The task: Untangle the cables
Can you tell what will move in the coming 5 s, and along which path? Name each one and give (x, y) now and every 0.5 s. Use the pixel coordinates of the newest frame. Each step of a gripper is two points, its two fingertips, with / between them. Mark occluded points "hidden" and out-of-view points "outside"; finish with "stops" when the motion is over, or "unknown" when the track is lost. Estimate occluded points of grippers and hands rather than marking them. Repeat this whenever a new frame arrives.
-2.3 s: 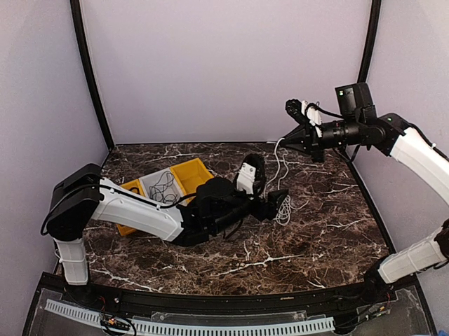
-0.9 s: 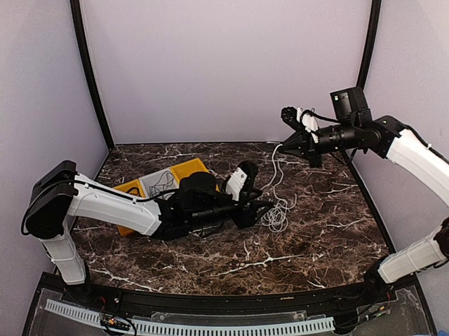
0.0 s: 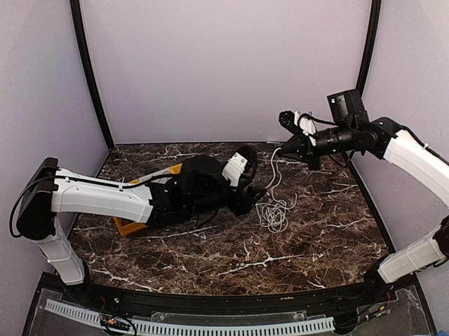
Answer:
white cable: (275, 185) (272, 186) (266, 184) (254, 193) (243, 194) (231, 185) (217, 133) (182, 109) (158, 101) (181, 114) (197, 127)
white cable: (274, 213) (274, 213) (273, 214) (269, 215) (263, 216) (260, 216) (271, 212) (278, 211) (280, 208) stops
white cable: (276, 215) (276, 215) (275, 216) (270, 217) (265, 217) (261, 218) (272, 214) (278, 212) (281, 210) stops
robot's left gripper: (250, 179)/(264, 191) (262, 188)/(266, 193) (256, 185)/(256, 185) (249, 176)/(249, 176) (242, 176)/(242, 177) (227, 164)/(227, 164) (171, 50)/(172, 50) (181, 27)/(182, 27) (168, 22)/(168, 22) (171, 19)/(171, 19) (187, 67)/(187, 67)
robot's right gripper: (277, 154)/(277, 153) (275, 156)/(275, 155) (273, 172)/(274, 158) (268, 223)/(265, 206) (255, 228)/(253, 211) (251, 224)/(251, 220) (260, 218)/(261, 212) (267, 217)/(269, 208) (270, 215)/(273, 205) (276, 216)/(278, 203) (277, 219)/(279, 206)

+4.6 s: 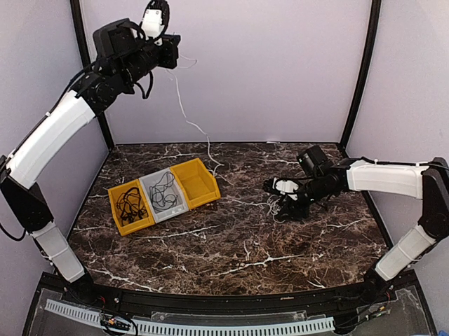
white cable: (191, 118) (200, 130) (193, 102) (191, 102) (189, 103) (190, 115) (192, 138) (193, 160) (194, 170) (192, 171) (194, 175)
robot's left gripper: (179, 38)/(180, 38) (186, 61)/(187, 61) (179, 13)/(180, 13) (181, 16)/(181, 16) (186, 30)/(187, 30) (188, 57)/(189, 57) (182, 114)/(183, 114) (196, 137)/(196, 137) (196, 110)/(196, 110) (196, 136)/(197, 136) (187, 148)/(188, 148)

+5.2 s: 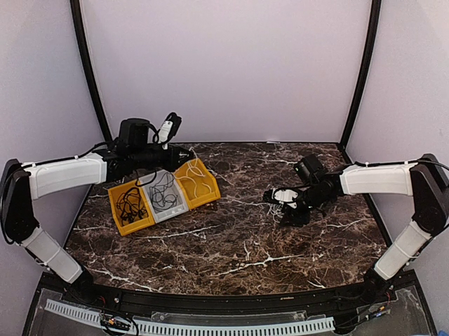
robot's left gripper: (193, 156)/(193, 156) (209, 159)/(209, 159) (187, 165)/(187, 165) (195, 180)/(195, 180) (202, 173)/(202, 173) (194, 167)/(194, 167) (187, 172)/(193, 172) (174, 150)/(184, 153) (190, 163)/(196, 167) (192, 161)/(199, 165) (194, 162)/(202, 167)
robot's right gripper: (281, 225)/(283, 212) (281, 225)/(283, 212) (281, 225)/(283, 212) (281, 226)/(283, 212) (281, 226)/(283, 213) (282, 226)/(284, 213) (284, 203)/(288, 190) (295, 189)/(302, 179) (295, 203)/(300, 193) (295, 203)/(299, 191) (293, 204)/(293, 204)

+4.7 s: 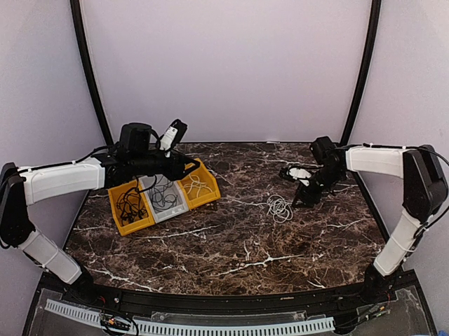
white cable: (280, 208) (275, 209) (264, 209) (269, 191) (275, 152) (289, 124) (308, 95) (326, 105) (289, 156) (277, 172) (271, 177)
white cable: (281, 209) (276, 211) (262, 218) (267, 206) (270, 195) (270, 194) (294, 178) (333, 155) (284, 187) (276, 203) (271, 206)
robot's left gripper: (192, 160)/(199, 165) (202, 169)/(211, 178) (250, 179)/(261, 195) (264, 176)/(271, 182) (264, 192)/(268, 195) (260, 209)/(262, 211) (251, 224)/(251, 224) (225, 232)/(225, 232) (238, 200)/(251, 213) (267, 161)/(285, 175) (270, 168)/(271, 168)
robot's right gripper: (293, 206)/(296, 196) (287, 201)/(287, 200) (279, 178)/(279, 177) (278, 162)/(278, 162) (299, 101)/(299, 101) (322, 64)/(322, 63) (336, 33)/(336, 33) (332, 59)/(332, 59) (309, 122)/(310, 122) (294, 141)/(294, 141) (292, 147)/(292, 147)

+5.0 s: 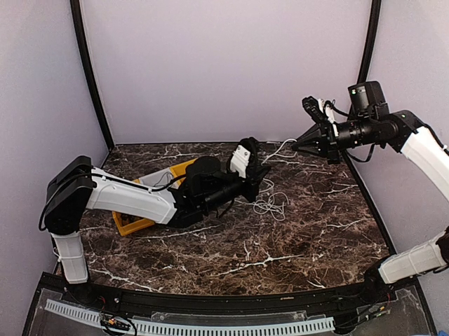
white cable: (271, 178) (267, 178) (270, 183) (274, 184) (266, 182) (245, 185) (222, 171) (197, 133) (172, 94) (179, 105) (198, 133)
white cable: (271, 207) (268, 212) (268, 220) (270, 220) (266, 219) (249, 221) (240, 218) (253, 207) (267, 195) (275, 194) (282, 197)
robot's left gripper: (270, 168)/(270, 168) (263, 161)/(263, 161) (257, 163)/(265, 169) (273, 166)/(273, 166) (267, 169)/(267, 169) (237, 165)/(238, 165) (221, 165)/(221, 165) (215, 165)/(215, 165) (163, 46)/(163, 46) (182, 68)/(182, 68) (193, 97)/(193, 97)
robot's right gripper: (292, 147)/(292, 147) (291, 149)/(291, 148) (290, 149)/(290, 149) (289, 149)/(289, 149) (278, 167)/(281, 153) (257, 221)/(260, 207) (246, 223)/(248, 216) (240, 214)/(241, 214) (280, 197)/(280, 197) (297, 195)/(298, 194) (304, 179)/(311, 170)

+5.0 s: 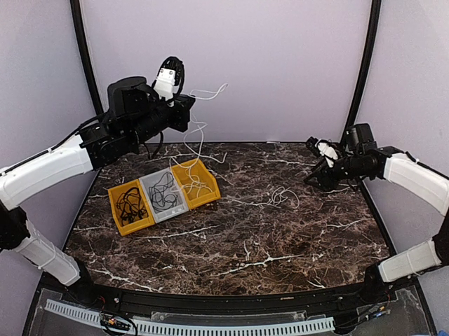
white cable: (199, 136) (200, 155) (200, 168) (201, 171) (201, 174) (202, 177) (201, 179) (200, 182) (199, 187) stops
robot's left gripper: (193, 99)/(193, 99) (191, 127)/(191, 127) (188, 147)/(188, 147) (193, 174)/(193, 174) (195, 178)/(199, 179) (181, 165)/(191, 168) (211, 156)/(223, 159) (216, 166)/(217, 167) (207, 169)/(207, 169) (201, 177)/(201, 177) (201, 176)/(205, 177)
robot's right gripper: (305, 181)/(312, 171) (305, 198)/(312, 186) (304, 199)/(311, 187) (304, 202)/(310, 190) (304, 203)/(310, 191) (303, 204)/(310, 192) stops

